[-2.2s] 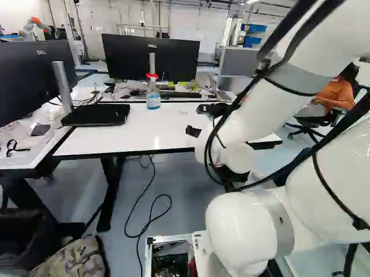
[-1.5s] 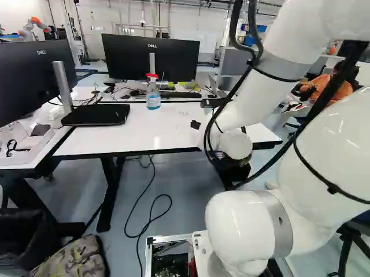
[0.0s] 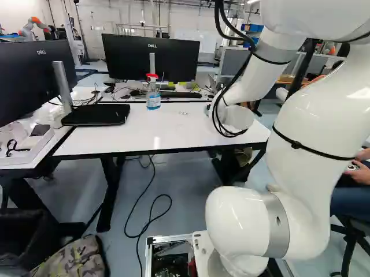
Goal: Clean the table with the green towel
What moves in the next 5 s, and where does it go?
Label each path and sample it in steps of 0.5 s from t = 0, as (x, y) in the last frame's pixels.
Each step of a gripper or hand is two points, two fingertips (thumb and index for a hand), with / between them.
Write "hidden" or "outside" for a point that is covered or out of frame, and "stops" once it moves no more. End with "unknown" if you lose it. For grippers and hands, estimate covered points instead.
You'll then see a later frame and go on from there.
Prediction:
green towel: (221, 115) (221, 115) (221, 115) (221, 115) (221, 115) (221, 115) (220, 114) (219, 114) (217, 113) (212, 110) (206, 107)
human hand on the left: (350, 159)/(346, 160) (346, 155)/(340, 159) (344, 156)/(338, 162) stops
robot's right gripper: (211, 107)/(233, 109) (216, 105)/(237, 108) (217, 107)/(238, 110) (215, 109)/(235, 111) (214, 111)/(232, 113) (212, 112)/(231, 114) (215, 112)/(227, 114) (220, 113)/(222, 114) (219, 109)/(220, 109) (212, 103)/(214, 103) (206, 100)/(207, 100)

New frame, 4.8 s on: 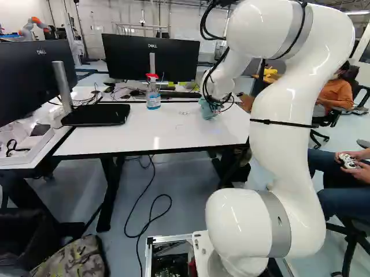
green towel: (209, 108) (201, 106) (194, 104) (187, 104) (183, 106) (183, 109) (184, 111) stops
robot's right gripper: (208, 101)/(210, 101) (202, 97)/(203, 97) (194, 97)/(196, 97) (187, 96)/(188, 96) (183, 98)/(184, 98) (183, 103)/(184, 103) (184, 108)/(185, 108) (184, 110)/(185, 110) (184, 114)/(185, 114) stops

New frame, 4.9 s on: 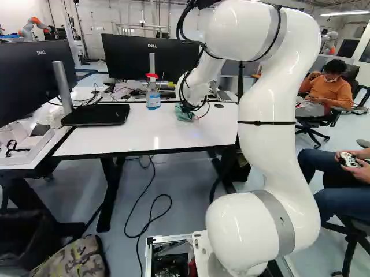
green towel: (185, 113) (188, 114) (186, 112) (185, 111) (181, 109) (176, 110) (175, 112) (179, 113) (183, 113) (182, 112) (178, 112)
robot's right gripper: (184, 115)/(185, 115) (189, 116)/(191, 116) (193, 114)/(195, 114) (190, 111)/(192, 111) (184, 109)/(185, 109) (177, 110)/(179, 109) (176, 112)/(177, 112) (182, 114)/(183, 114) (188, 114)/(190, 114) (187, 111)/(188, 111) (180, 111)/(181, 111)

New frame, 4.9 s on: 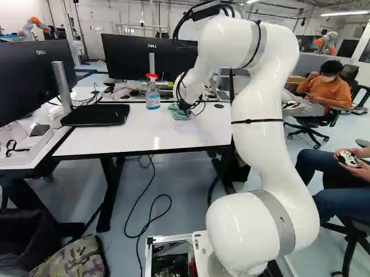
green towel: (179, 111) (174, 113) (175, 114) (180, 114) (184, 114) (185, 115) (185, 117) (187, 122) (190, 123) (189, 123) (182, 123)
human hand on the right: (355, 160)/(338, 163) (356, 160)/(339, 165) (356, 160)/(340, 167) (356, 159)/(341, 168) (357, 160)/(342, 167) (359, 160)/(343, 165) (361, 159)/(343, 164) (355, 158)/(340, 165) outside (354, 159)/(347, 167) (353, 158)/(345, 167)
robot's right gripper: (181, 111)/(183, 111) (175, 112)/(176, 112) (177, 114)/(178, 114) (184, 114)/(185, 114) (187, 114)/(189, 114) (188, 112)/(189, 112) (187, 114)/(189, 114) (189, 116)/(190, 116) (192, 116)/(194, 116) (189, 114)/(190, 114) (180, 114)/(182, 114)

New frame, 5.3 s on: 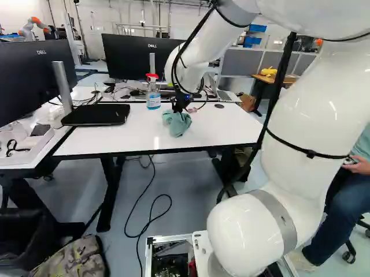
human hand on the left: outside outside outside outside (337, 149)/(331, 153) (332, 147)/(327, 152) (332, 147)/(326, 152) (333, 147)/(327, 152) (332, 148)/(326, 153) (330, 148)/(324, 155) (329, 148)/(324, 155)
human hand on the right: (351, 156)/(342, 166) (353, 157)/(344, 167) (354, 158)/(346, 167) (351, 155)/(343, 165) (346, 154)/(332, 162) stops
robot's right gripper: (175, 114)/(177, 114) (166, 116)/(168, 116) (171, 116)/(172, 116) (174, 117)/(176, 117) (174, 121)/(175, 121) (174, 123)/(175, 123) (174, 126)/(176, 126) (174, 127)/(176, 127) (174, 126)/(176, 126) (173, 122)/(174, 122) (180, 123)/(182, 123)

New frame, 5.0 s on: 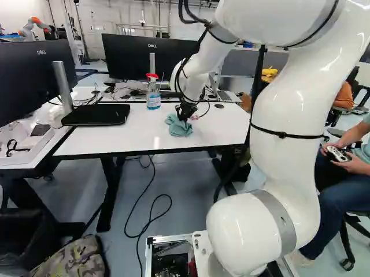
human hand on the left: (329, 148)/(324, 155) (335, 149)/(329, 155) (334, 149)/(328, 154) (330, 148)/(324, 155) (329, 148)/(324, 155) (329, 147)/(324, 154) (337, 149)/(332, 155) (336, 154)/(330, 162) (343, 159)/(337, 163) outside outside
human hand on the right: (345, 152)/(331, 162) (346, 152)/(331, 160) (344, 154)/(330, 161) (342, 154)/(331, 162) (344, 153)/(331, 161) (346, 153)/(331, 160) (348, 155)/(334, 162) (352, 160)/(338, 169) (355, 164)/(342, 174) outside outside
robot's right gripper: (180, 123)/(182, 123) (183, 127)/(184, 127) (175, 128)/(177, 128) (172, 124)/(174, 124) (177, 122)/(179, 121) (184, 124)/(185, 124) (181, 128)/(183, 128) (174, 128)/(175, 128) (174, 124)/(176, 124) (175, 121)/(176, 121) (176, 119)/(178, 119)

